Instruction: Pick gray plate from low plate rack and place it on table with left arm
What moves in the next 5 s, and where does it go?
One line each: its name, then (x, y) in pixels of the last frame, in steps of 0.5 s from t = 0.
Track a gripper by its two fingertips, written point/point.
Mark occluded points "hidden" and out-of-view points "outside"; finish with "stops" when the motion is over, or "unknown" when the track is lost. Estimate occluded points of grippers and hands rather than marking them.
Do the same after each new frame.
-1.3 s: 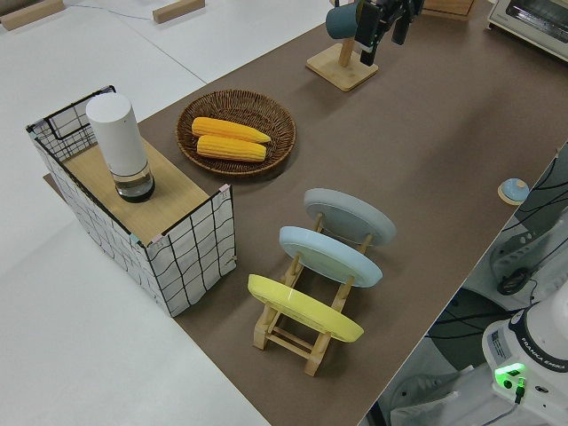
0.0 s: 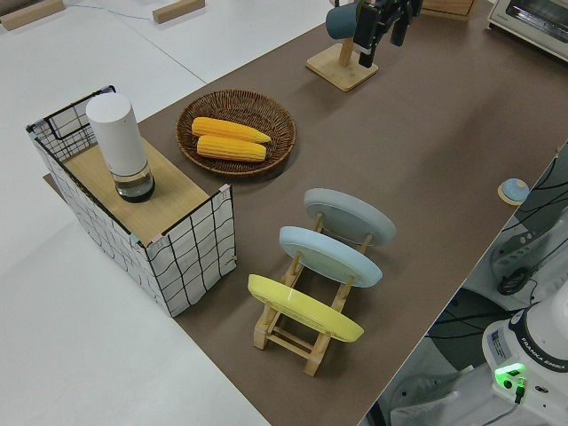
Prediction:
gray plate: (350, 217) (350, 217) (350, 217) (350, 217) (350, 217) (350, 217) (350, 217) (350, 217) (350, 217) (352, 206) (356, 190)
robot's left gripper: (397, 51)/(369, 72) (405, 67)/(378, 88) (416, 87)/(391, 110) (401, 110)/(379, 136) (380, 139)/(360, 163) (365, 168)/(346, 192) (359, 189)/(342, 212) (357, 197)/(341, 219) (345, 212)/(343, 215) (346, 209)/(343, 212) (353, 179)/(351, 182)

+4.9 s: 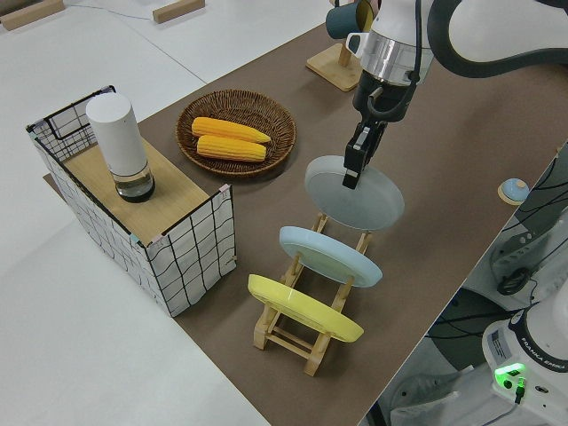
gray plate: (354, 193) (369, 170) (384, 147) (399, 127) (404, 138) hidden hidden hidden (398, 174) stops
robot's left gripper: (352, 184)/(349, 187) (363, 153)/(361, 156) (378, 135)/(375, 139) (390, 123)/(387, 127) (389, 140)/(385, 145) (388, 160)/(384, 164) (389, 168)/(386, 172) (396, 158)/(377, 180) (396, 154)/(373, 179) (388, 127)/(361, 154) (399, 76)/(371, 98)

